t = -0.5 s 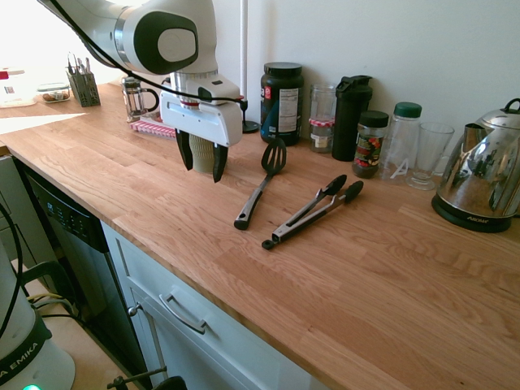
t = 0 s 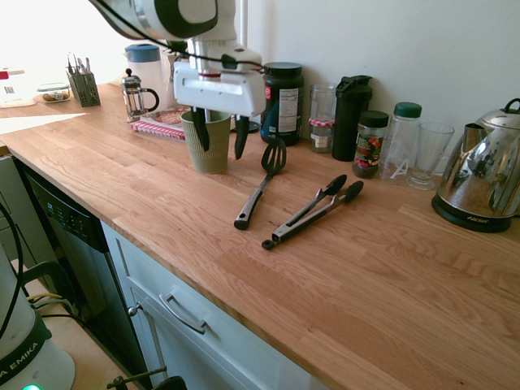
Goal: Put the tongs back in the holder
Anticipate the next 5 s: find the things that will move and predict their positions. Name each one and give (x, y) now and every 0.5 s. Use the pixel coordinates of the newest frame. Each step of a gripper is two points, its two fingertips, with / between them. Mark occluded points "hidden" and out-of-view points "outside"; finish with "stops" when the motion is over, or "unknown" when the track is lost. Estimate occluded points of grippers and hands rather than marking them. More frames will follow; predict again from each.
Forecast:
metal tongs with black tips: (317, 208) (317, 208) (317, 208) (317, 208) (317, 208) (317, 210) (320, 188) (322, 111) (291, 68) (222, 46) (206, 59)
gripper: (235, 159)/(206, 150) (315, 153)/(280, 146) (334, 183)/(301, 176) (337, 195)/(304, 187) (332, 196)/(310, 191) (328, 198)/(316, 195) (324, 180)/(324, 180) (320, 87)/(320, 87) (274, 23)/(274, 23) outside (199, 36)/(199, 36)

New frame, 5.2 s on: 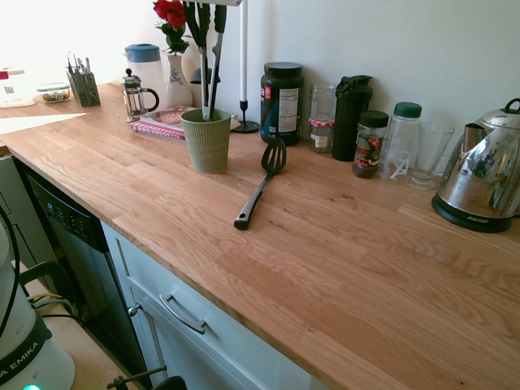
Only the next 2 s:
metal tongs with black tips: (210, 71) (217, 93) (218, 101) (216, 102) (214, 103)
gripper: (203, 44)/(203, 44) (213, 70)/(213, 70) (216, 84)/(216, 84) (217, 84)/(217, 84) (219, 76)/(211, 75)

